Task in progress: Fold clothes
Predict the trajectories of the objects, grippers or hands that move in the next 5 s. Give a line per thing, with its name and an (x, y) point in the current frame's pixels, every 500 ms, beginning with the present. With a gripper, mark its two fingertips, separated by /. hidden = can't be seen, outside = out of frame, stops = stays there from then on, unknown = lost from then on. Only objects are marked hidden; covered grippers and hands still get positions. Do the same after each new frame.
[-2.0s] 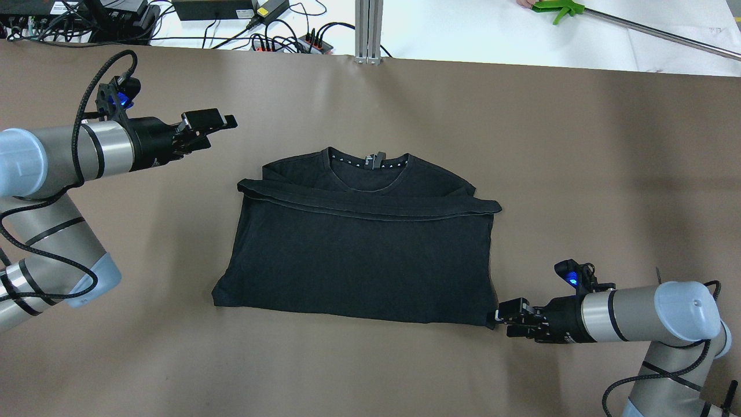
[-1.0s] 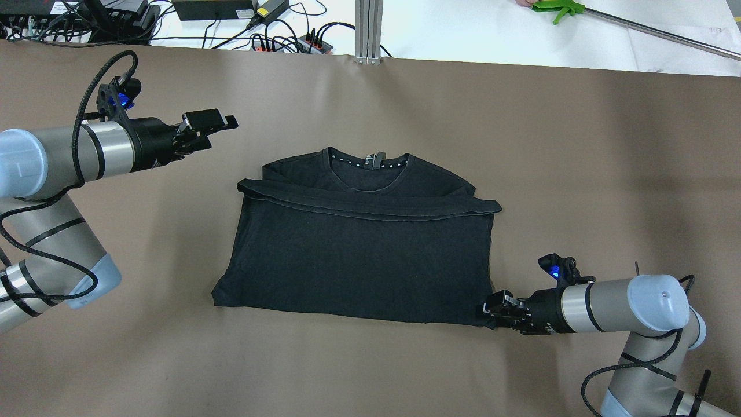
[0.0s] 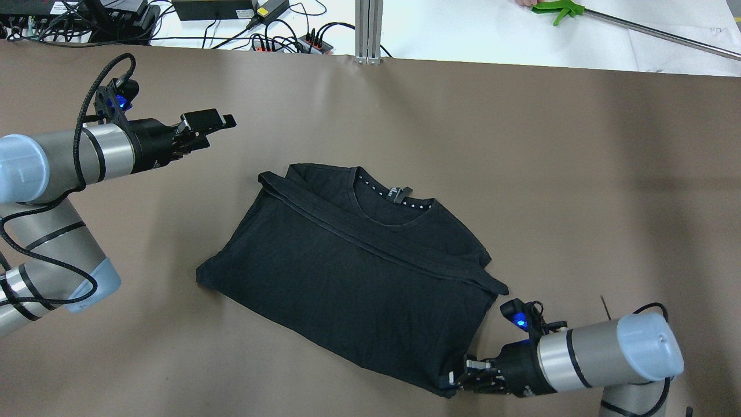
black T-shirt: (359, 276) (356, 292) (354, 299) (354, 299) (354, 299) (354, 299) (354, 299) (354, 299) (356, 298) (357, 290) (353, 270)
robot's left gripper: (209, 140)/(233, 121) (209, 141)/(234, 122) (228, 161)/(253, 144) (213, 210)/(241, 196) (176, 257)/(206, 244) (187, 269)/(217, 258) (197, 269)/(226, 258) (209, 268)/(229, 261) (219, 261)/(221, 261) (231, 216)/(233, 216) (268, 146)/(269, 145)
robot's right gripper: (437, 384)/(438, 385) outside (431, 349)/(458, 364) (467, 283)/(493, 304) (473, 268)/(499, 290) (474, 266)/(500, 288) (473, 266)/(499, 288) (472, 265)/(498, 287) (473, 264)/(500, 285) (472, 261)/(498, 282) (469, 259)/(495, 278)

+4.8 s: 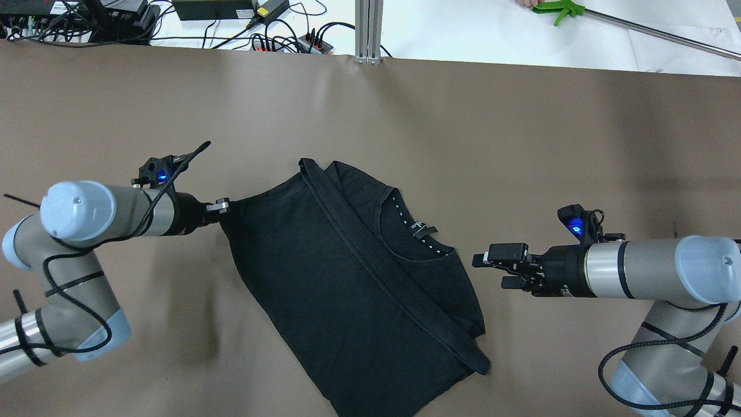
black T-shirt: (358, 286) (347, 252) (346, 235) stops
robot's left gripper: (251, 177)/(253, 177) (288, 118)/(290, 118) (295, 99)/(303, 97) (277, 68)/(312, 60) stops
robot's right gripper: (470, 260)/(496, 280) (468, 258)/(494, 277) (463, 257)/(490, 274) (434, 272)/(466, 280) (392, 303)/(433, 298) (384, 353)/(422, 339) (384, 367)/(419, 352) (391, 354)/(415, 345) (382, 358)/(407, 348) (378, 357)/(403, 346) (383, 353)/(402, 345)

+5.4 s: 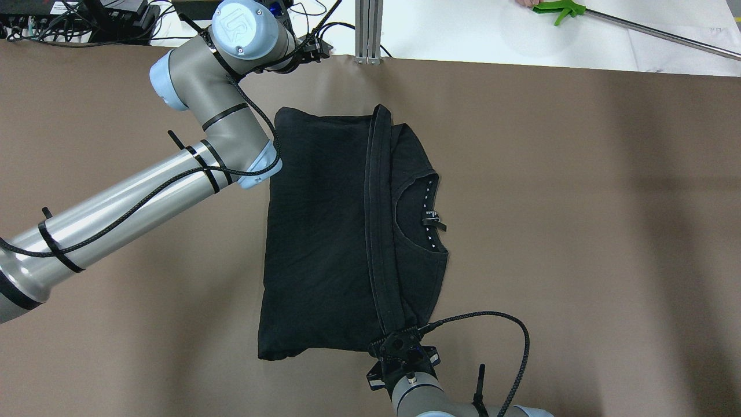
black T-shirt: (345, 235) (345, 235) (346, 234) (347, 232) (356, 234) (365, 240) (373, 246) (381, 251) stops
robot's left gripper: (279, 67)/(317, 58) (281, 66)/(319, 57) (282, 65)/(320, 57) (284, 65)/(322, 57) (283, 64)/(322, 56) (281, 63)/(320, 56) (276, 57)/(315, 50) (275, 56)/(314, 49) (275, 56)/(314, 49) (269, 52)/(308, 48) (218, 45)/(257, 46)
robot's right gripper: (390, 350)/(396, 347) (396, 339)/(397, 339) (413, 318)/(414, 318) (425, 308)/(426, 308) (456, 321)/(457, 321) (486, 342)/(487, 343) (485, 341)/(485, 342) (476, 322)/(486, 329) (446, 251)/(477, 268) (424, 191)/(461, 202) (388, 145)/(425, 152)

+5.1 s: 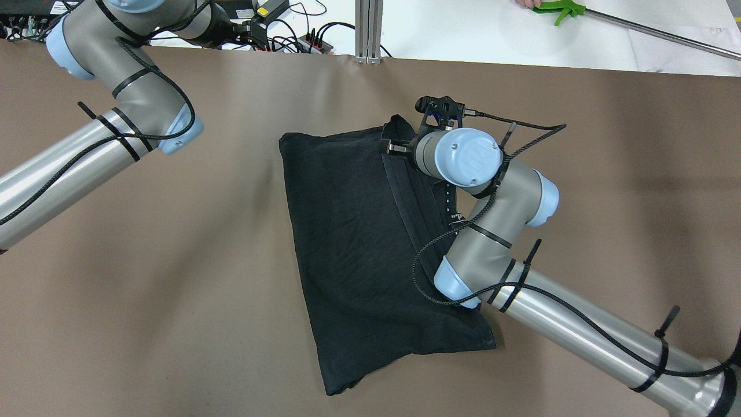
black T-shirt: (381, 251) (381, 251) (381, 251) (381, 251) (381, 251) (381, 251) (381, 251) (384, 245) (406, 218) stops
robot's left gripper: (211, 44)/(249, 45) (203, 45)/(241, 45) (200, 44)/(238, 44) (198, 42)/(236, 43) (196, 42)/(234, 42) (194, 44)/(232, 44) (192, 43)/(230, 43) (191, 40)/(229, 40) stops
robot's right gripper: (382, 138)/(418, 145) (371, 141)/(404, 146) (370, 144)/(396, 147) (375, 144)/(394, 146) (375, 143)/(393, 144) (380, 140)/(386, 140) (388, 131)/(388, 131) (436, 117)/(437, 117) (468, 108)/(475, 107) (448, 101)/(481, 101) (399, 133)/(434, 142)

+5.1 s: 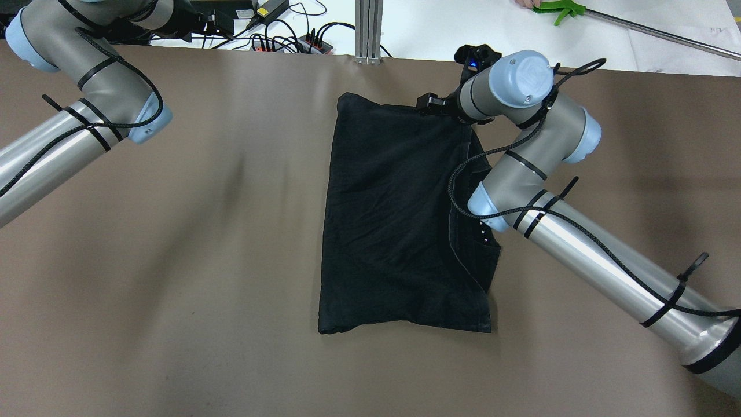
robot's left gripper: (192, 36)/(231, 35) (195, 35)/(233, 34) (195, 35)/(234, 34) (195, 35)/(234, 34) (196, 36)/(234, 34) (198, 35)/(236, 34) (203, 34)/(241, 32) (206, 33)/(245, 31) stops
robot's right gripper: (389, 144)/(423, 154) (396, 174)/(429, 184) (423, 194)/(455, 204) (449, 189)/(480, 201) (437, 184)/(468, 204) (408, 237)/(439, 256) (440, 253)/(471, 270) (459, 255)/(489, 272) (478, 271)/(508, 289) (461, 283)/(490, 302) (455, 286)/(483, 304)

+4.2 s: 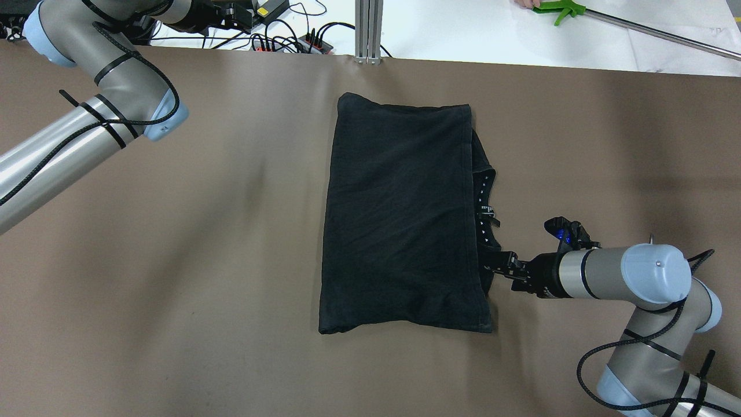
robot's left gripper: (210, 32)/(248, 31) (211, 32)/(250, 31) (210, 33)/(249, 32) (213, 34)/(252, 33) (238, 54)/(275, 45) (294, 158)/(331, 138) (309, 259)/(347, 245) (307, 289)/(340, 278) (310, 297)/(342, 287) (319, 310)/(351, 301) (319, 315)/(349, 307)
robot's right gripper: (472, 276)/(501, 296) (458, 285)/(487, 304) (454, 286)/(481, 304) (456, 288)/(459, 290) (452, 283)/(453, 284) (455, 272)/(457, 273) (458, 263)/(460, 264) (456, 258)/(457, 259) stops

